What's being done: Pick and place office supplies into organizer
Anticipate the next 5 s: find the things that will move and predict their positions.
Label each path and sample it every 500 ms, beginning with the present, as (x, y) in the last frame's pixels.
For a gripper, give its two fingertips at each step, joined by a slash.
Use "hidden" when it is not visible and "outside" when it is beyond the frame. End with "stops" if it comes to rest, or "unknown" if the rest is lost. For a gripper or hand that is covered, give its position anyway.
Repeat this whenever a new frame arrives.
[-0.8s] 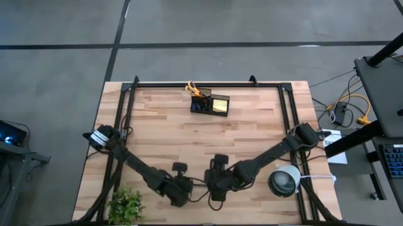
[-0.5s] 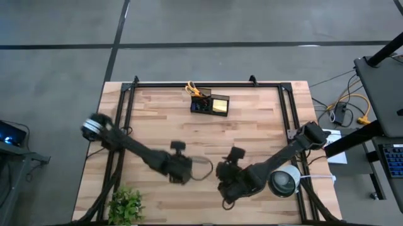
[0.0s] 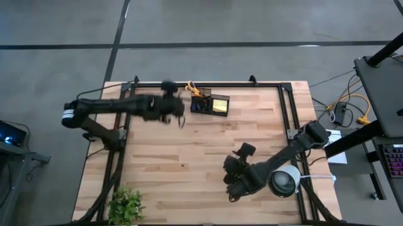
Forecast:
dark red pen: (176, 100) hidden hidden hidden (204, 96) stops
robot's left gripper: (174, 98)/(174, 98) (186, 77)/(186, 77) (192, 84)/(192, 84) (200, 88)/(199, 90) (190, 85)/(188, 93) (178, 127)/(177, 137) (162, 121)/(162, 125) (158, 124)/(157, 129) (156, 126)/(155, 131) (161, 129)/(160, 134) (162, 131)/(162, 136)
robot's right gripper: (228, 159)/(233, 151) (228, 157)/(233, 149) (227, 157)/(232, 149) (229, 157)/(233, 149) (226, 159)/(230, 151) (231, 134)/(234, 127) (257, 117)/(261, 113) (258, 119)/(258, 115) (257, 126)/(257, 122) (253, 131)/(254, 127) (255, 132)/(255, 128)

